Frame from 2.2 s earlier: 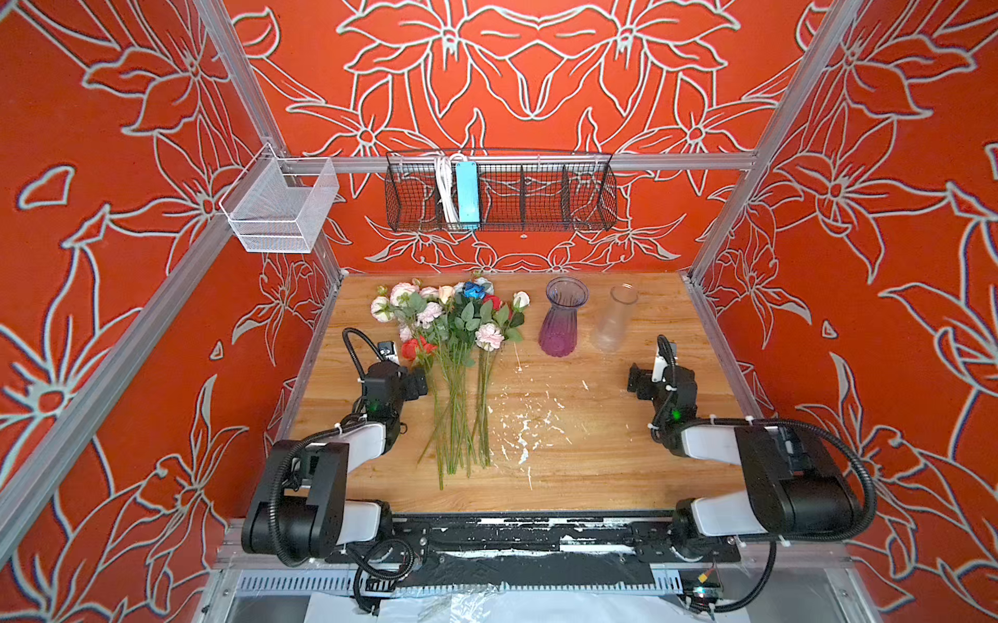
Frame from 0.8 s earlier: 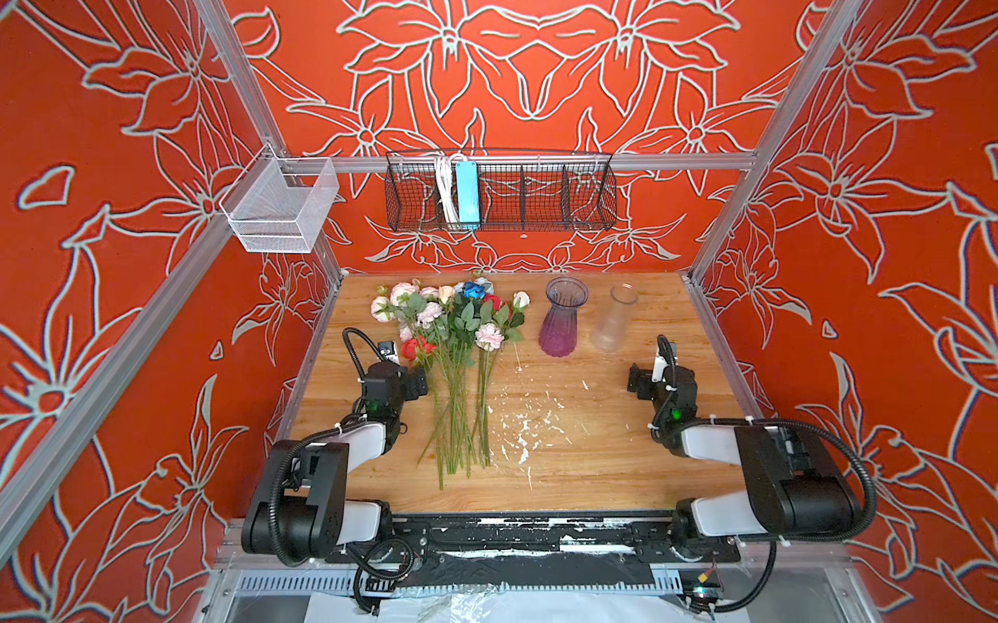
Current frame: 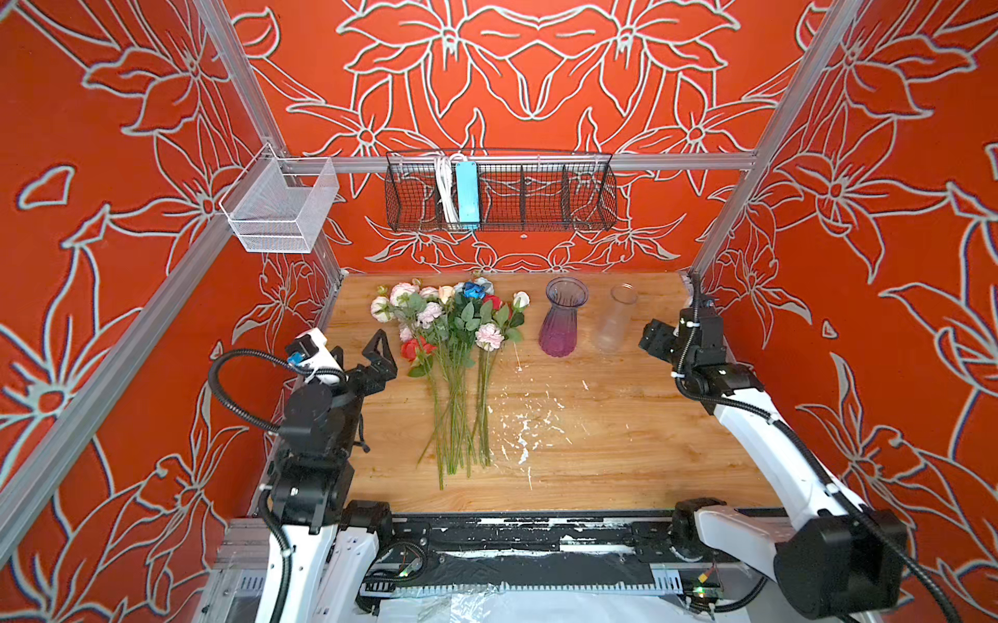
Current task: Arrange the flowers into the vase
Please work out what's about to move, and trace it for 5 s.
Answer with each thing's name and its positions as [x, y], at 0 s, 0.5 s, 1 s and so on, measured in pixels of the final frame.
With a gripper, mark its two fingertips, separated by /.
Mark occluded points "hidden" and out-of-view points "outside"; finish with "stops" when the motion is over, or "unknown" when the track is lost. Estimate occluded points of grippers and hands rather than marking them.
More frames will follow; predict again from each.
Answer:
purple glass vase: [561, 318] [561, 318] [561, 318] [561, 318] [561, 318] [561, 318] [561, 324] [563, 337] [581, 378] [586, 392] [586, 392]
robot's left gripper: [344, 346]/[384, 332] [357, 325]/[391, 306] [412, 313]/[433, 291] [430, 323]/[447, 302] [433, 321]/[449, 301] [433, 322]/[449, 302] [426, 319]/[440, 298] [427, 319]/[441, 298] [470, 328]/[489, 315] [479, 342]/[505, 338] [485, 363]/[494, 364]
robot's right gripper: [646, 327]/[677, 340] [635, 332]/[658, 342] [607, 308]/[628, 316] [578, 283]/[600, 290] [579, 290]/[599, 295] [574, 295]/[585, 298] [576, 301]/[580, 303] [575, 322]/[579, 323] [602, 378]/[606, 379] [599, 370]/[617, 374] [635, 374]/[657, 376]

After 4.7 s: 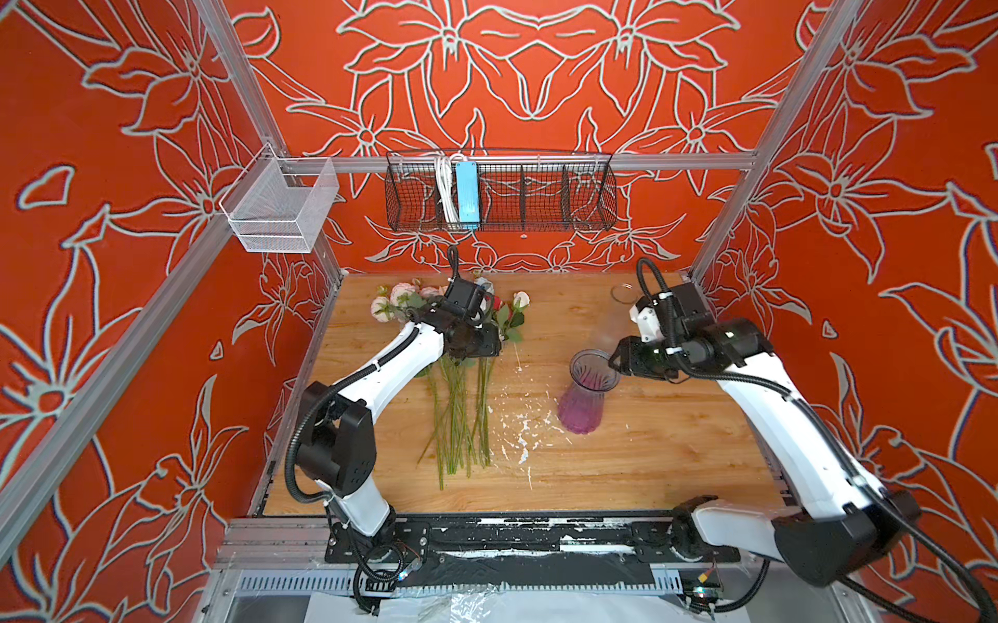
pink peony stem: [485, 361] [485, 361] [485, 359] [484, 340] [502, 306] [541, 273] [562, 266] [583, 259] [619, 236] [624, 250] [597, 301]
robot's left gripper: [479, 348]/[501, 347] [485, 370]/[495, 371] [488, 372]/[490, 372] [483, 349]/[484, 349] [484, 338]/[485, 338] [550, 311]/[551, 311] [574, 312]/[575, 313] [548, 316]/[573, 328] [458, 367]/[489, 373] [460, 364]/[494, 367] [466, 355]/[501, 358]
robot's right gripper: [609, 364]/[629, 368] [633, 385]/[654, 388] [634, 385]/[654, 388] [636, 379]/[655, 383] [623, 369]/[644, 370] [583, 359]/[593, 350] [567, 351]/[573, 345] [567, 337]/[568, 336] [602, 290]/[604, 289] [592, 326]/[595, 325] [590, 342]/[602, 338]

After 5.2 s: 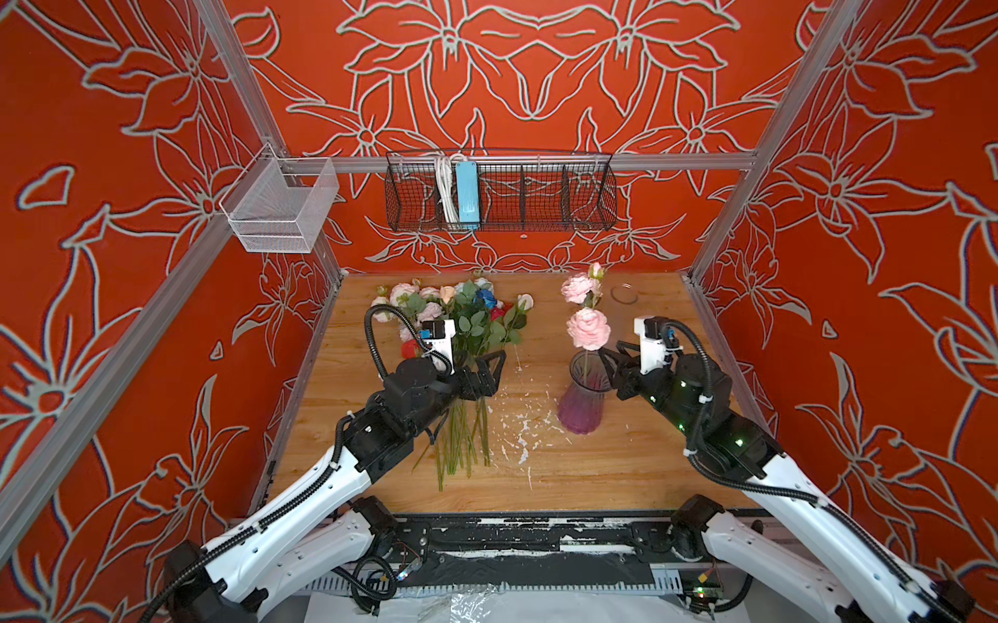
white rose: [507, 338] [507, 338] [507, 338] [507, 338] [507, 338] [507, 338] [511, 332] [518, 323] [511, 302] [467, 270] [498, 225]
robot's left gripper: [469, 352]/[504, 354] [468, 339]/[506, 338] [468, 354]/[488, 353] [490, 366]/[502, 367] [498, 368]/[507, 369] [494, 357]/[511, 361] [496, 368]/[503, 369] [513, 355]/[514, 355] [514, 355]/[515, 355] [484, 346]/[485, 346] [519, 303]/[520, 304]
robot's right gripper: [599, 350]/[616, 345] [617, 361]/[639, 356] [644, 373]/[664, 372] [642, 390]/[660, 391] [642, 391]/[660, 392] [635, 394]/[657, 395] [637, 394]/[658, 395] [638, 391]/[659, 392] [642, 390]/[662, 392] [635, 383]/[661, 383] [632, 381]/[659, 383]

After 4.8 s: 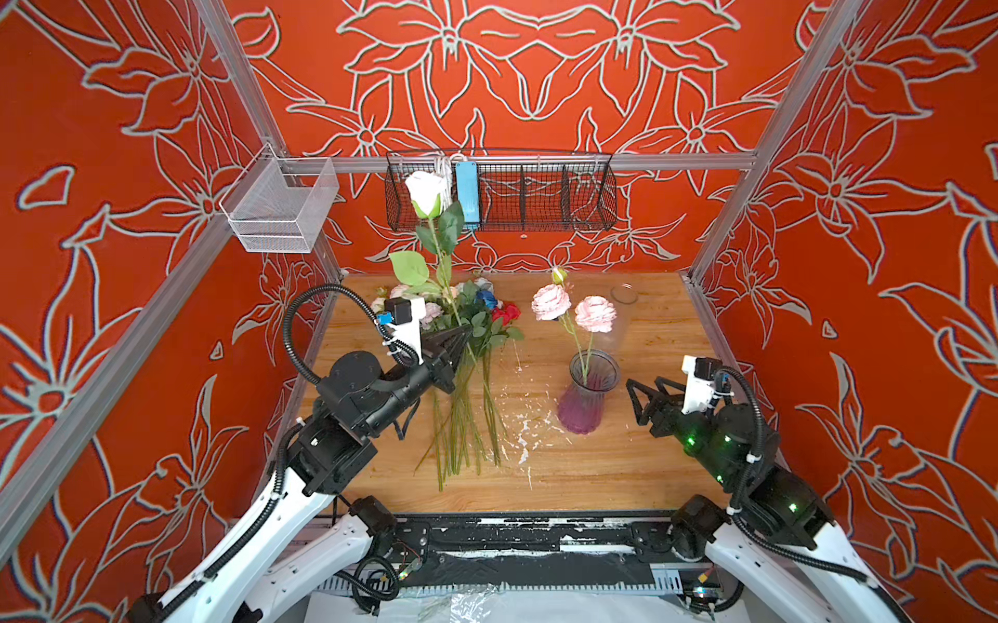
white rose: [435, 251] [570, 196] [661, 180] [666, 243] [670, 306] [659, 303] [650, 297] stops
robot's left gripper: [472, 328]/[473, 329] [590, 273]/[591, 274] [634, 267]/[636, 268] [629, 325]/[630, 326] [613, 334]/[624, 346] [603, 326]/[615, 338] [538, 337]/[554, 349] [446, 349]/[469, 346] [458, 364]/[479, 362] [461, 380]/[476, 381] [464, 389]/[472, 389]
robot's right gripper: [627, 382]/[654, 379] [653, 383]/[681, 391] [668, 388]/[697, 397] [664, 390]/[693, 399] [654, 391]/[684, 399] [648, 393]/[678, 399] [646, 392]/[675, 398] [639, 393]/[667, 400] [629, 403]/[654, 410] stops

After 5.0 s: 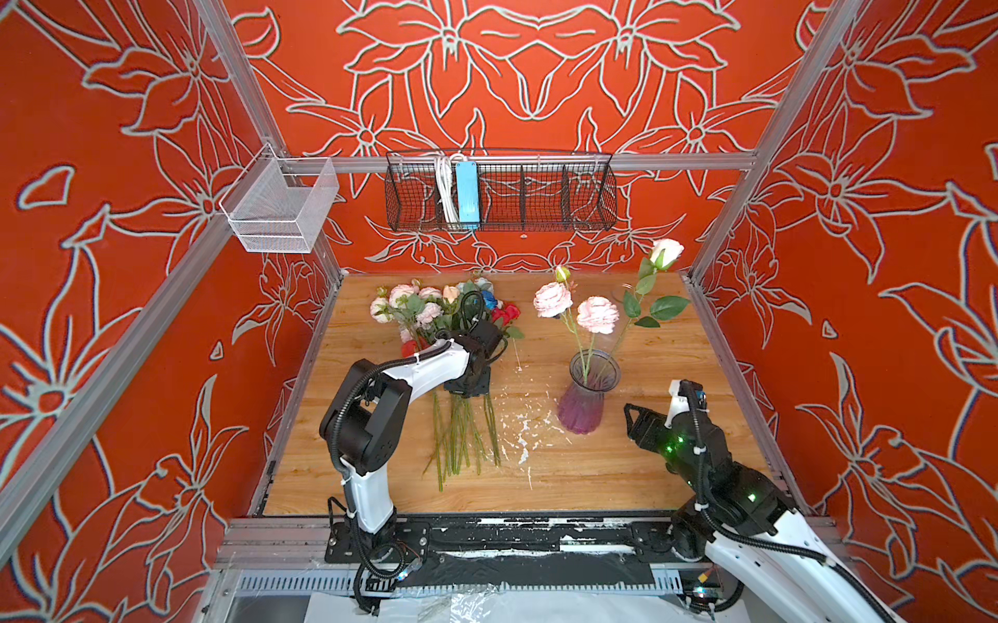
red rose: [482, 349] [483, 350] [485, 352] [487, 353] [487, 354] [484, 342] [481, 319] [519, 300] [584, 285] [604, 280] [617, 270]
robot's left gripper: [464, 389]/[472, 390] [472, 387]/[474, 387] [481, 382]/[484, 382] [481, 380]/[494, 381] [477, 396]/[484, 397] [481, 399]/[482, 399] [484, 382]/[485, 382] [509, 367]/[510, 367] [575, 367]/[576, 368] [579, 367]/[579, 368] [571, 358]/[585, 371]
robot's right gripper: [626, 407]/[649, 414] [626, 407]/[648, 414] [626, 407]/[648, 414] [627, 406]/[649, 414] [625, 407]/[648, 415] [625, 408]/[647, 416] [627, 397]/[651, 403] [619, 379]/[640, 374] [595, 368]/[608, 351] [571, 349]/[578, 340] [578, 339]/[579, 339]

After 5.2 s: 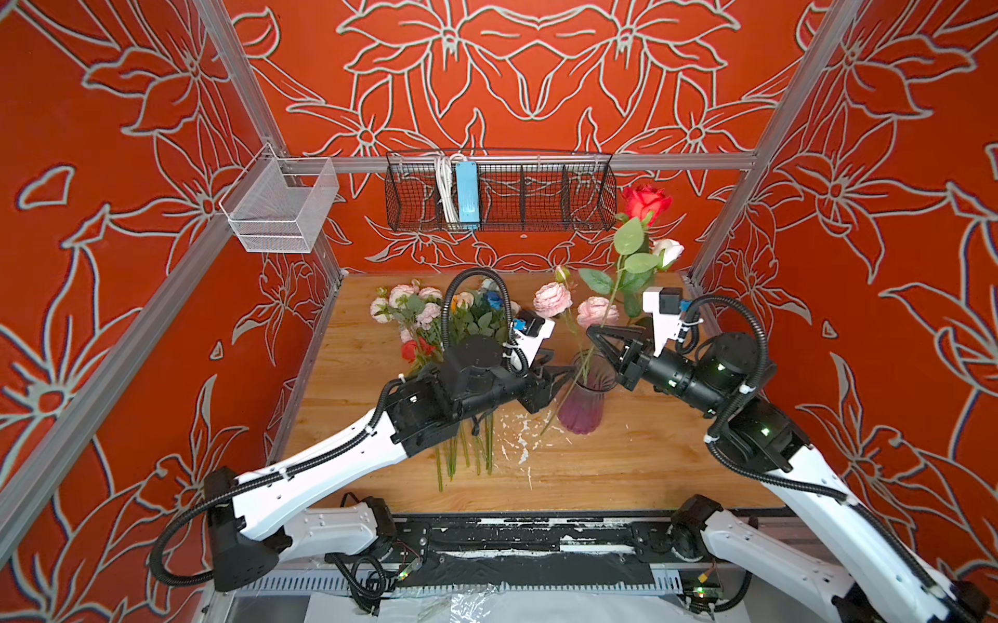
red rose: [624, 265] [655, 235] [632, 248] [636, 287] stops
pale pink and white flower spray: [410, 326] [410, 326] [410, 326] [410, 326] [410, 326] [410, 326] [410, 326] [409, 326] [406, 324] [397, 309] [370, 263]
robot's left gripper: [556, 355]/[575, 371] [450, 355]/[477, 356] [442, 356]/[470, 355] [444, 359]/[473, 357] [429, 381]/[445, 373] [427, 414]/[435, 408] [428, 419]/[438, 413] [431, 406]/[439, 401] [437, 407]/[446, 402] [439, 384]/[440, 384] [433, 363]/[435, 362]
robot's right gripper: [589, 331]/[590, 330] [640, 275]/[642, 274] [614, 311]/[618, 310] [623, 316]/[631, 314] [627, 355]/[640, 353] [629, 378]/[641, 377] stops

